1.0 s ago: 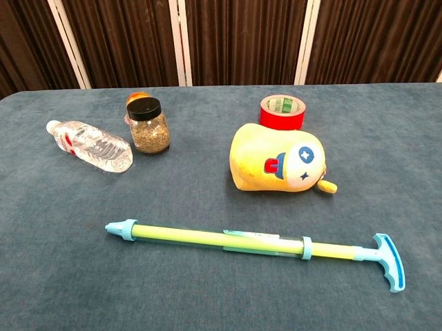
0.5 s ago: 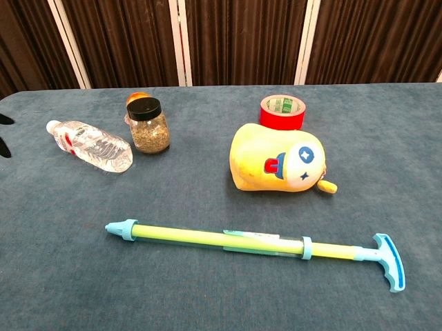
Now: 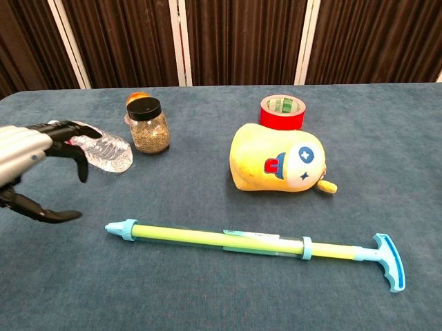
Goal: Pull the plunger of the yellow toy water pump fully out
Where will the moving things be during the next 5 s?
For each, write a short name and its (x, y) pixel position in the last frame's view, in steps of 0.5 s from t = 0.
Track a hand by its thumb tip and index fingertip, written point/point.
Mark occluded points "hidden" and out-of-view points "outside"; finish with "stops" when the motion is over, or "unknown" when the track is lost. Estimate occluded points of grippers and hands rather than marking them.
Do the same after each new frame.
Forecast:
yellow and blue toy water pump: (258, 244) (258, 244) (253, 221) (254, 213) (265, 215) (286, 237) (295, 245) (296, 244) (295, 240) (292, 222) (290, 202)
left robot hand: (81, 214)/(84, 181) (131, 242)/(133, 210) (157, 244)/(147, 221) (163, 239)/(151, 217) (173, 244)/(162, 221) (189, 265)/(177, 239) (196, 274)/(184, 246) (197, 273)/(185, 245) (198, 266)/(186, 240) (193, 249)/(180, 225) (186, 232)/(172, 209)
right robot hand: outside outside outside outside (441, 247)/(422, 203) (414, 247)/(393, 202) (395, 250)/(376, 206) (386, 247)/(369, 212) (388, 243)/(378, 219) (391, 232)/(392, 203) (405, 216)/(412, 182)

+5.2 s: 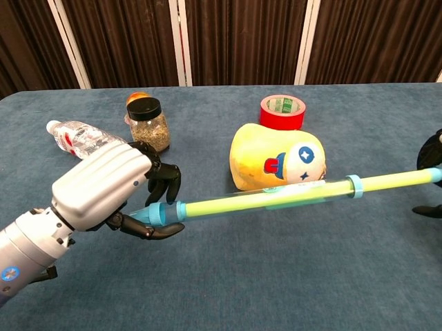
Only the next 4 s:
yellow and blue toy water pump: (289, 195) (280, 177) (270, 164) (263, 161) (261, 163) (263, 175) (259, 204) (258, 222) (258, 222)
left robot hand: (184, 226)/(170, 203) (159, 214)/(145, 190) (133, 207)/(119, 183) (119, 213)/(105, 189) (112, 221)/(99, 196) (117, 222)/(105, 199) (111, 236)/(108, 205) (90, 231)/(108, 170) (39, 188)/(57, 116)
right robot hand: (413, 210)/(421, 174) (427, 194)/(436, 159) outside outside outside outside outside (441, 224)/(433, 152) outside

